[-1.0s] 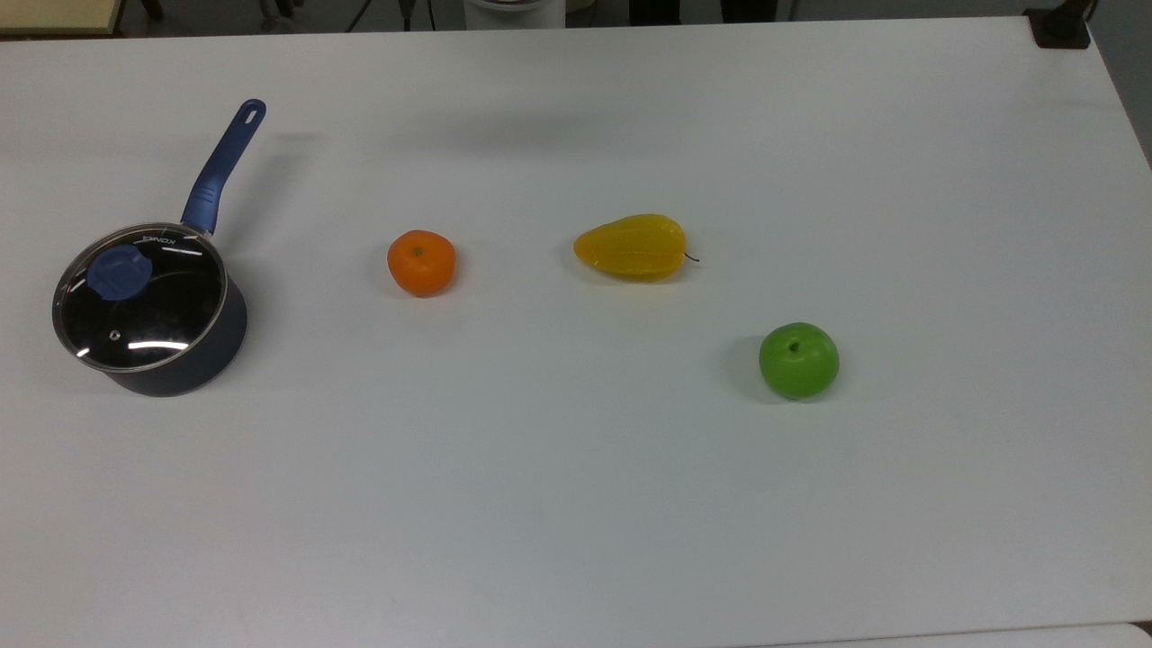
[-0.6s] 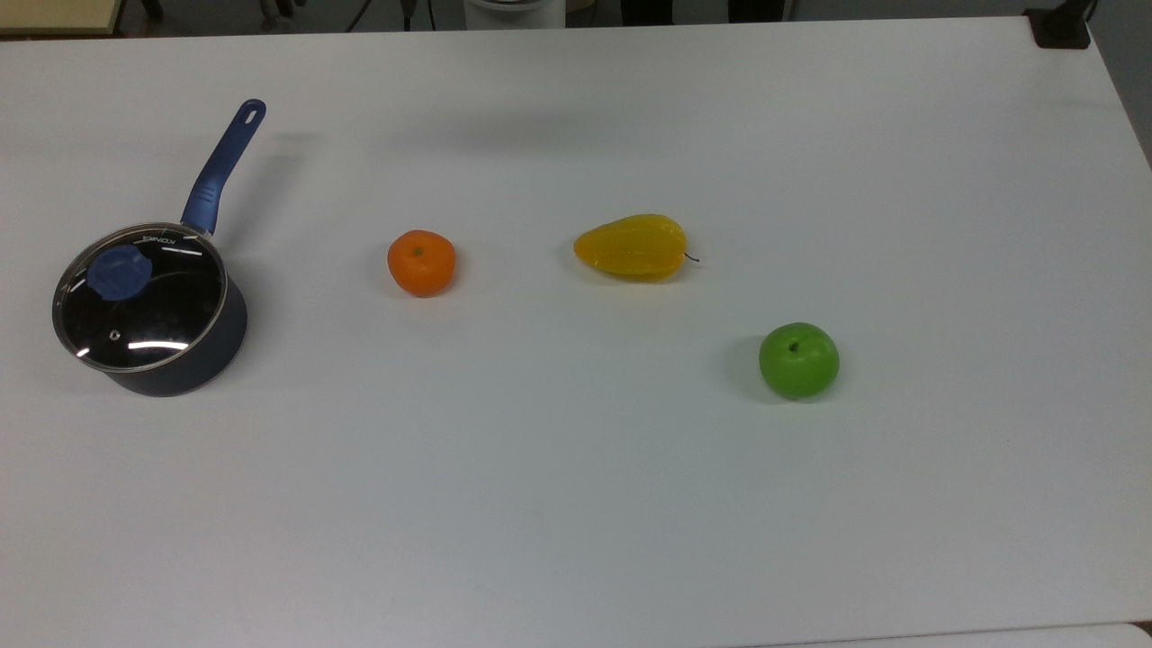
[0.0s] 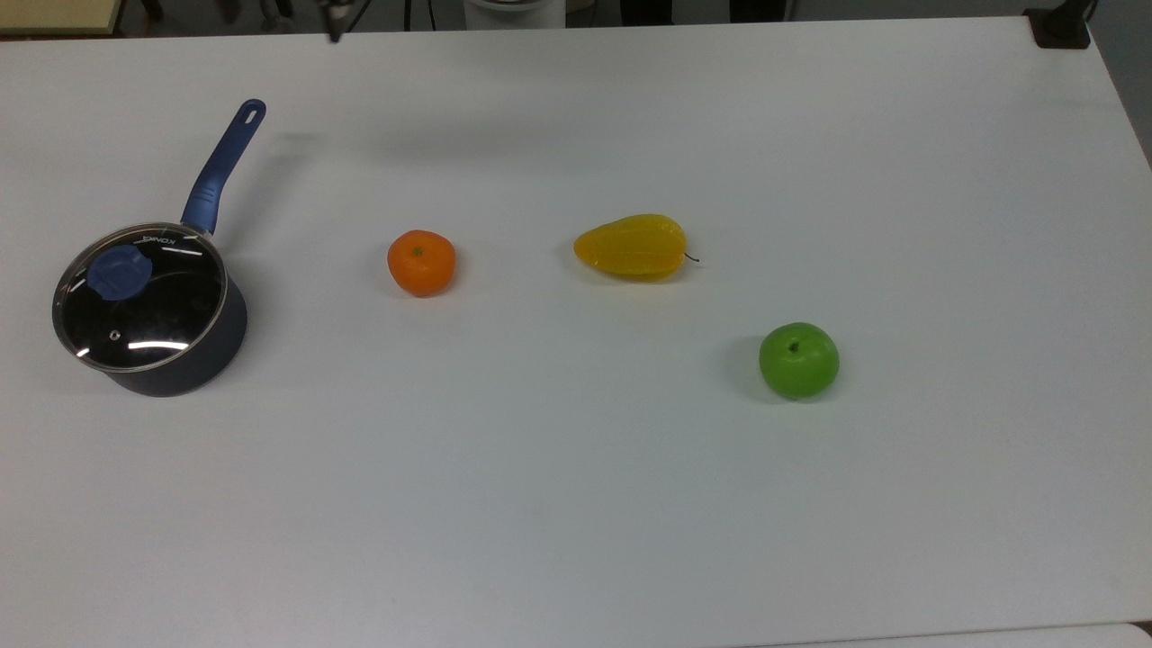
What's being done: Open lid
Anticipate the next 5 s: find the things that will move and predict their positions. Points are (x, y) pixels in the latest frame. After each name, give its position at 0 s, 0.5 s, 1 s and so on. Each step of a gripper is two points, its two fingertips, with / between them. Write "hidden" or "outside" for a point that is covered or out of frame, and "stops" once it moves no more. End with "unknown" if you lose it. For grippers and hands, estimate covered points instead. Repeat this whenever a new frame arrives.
glass lid with blue knob: (139, 297) (139, 297) (139, 297) (139, 297) (138, 297) (136, 297) (127, 288) (189, 293) (383, 325) (512, 337) (541, 363)
gripper: (234, 21)/(328, 37) (114, 107)/(199, 135) (65, 216)/(142, 250) (75, 246)/(148, 279) (90, 258)/(160, 290) (102, 269)/(152, 293) (94, 267)/(144, 290) (115, 248)/(168, 272) (368, 297)/(426, 315) (494, 306)/(550, 320) (517, 347)/(571, 359)

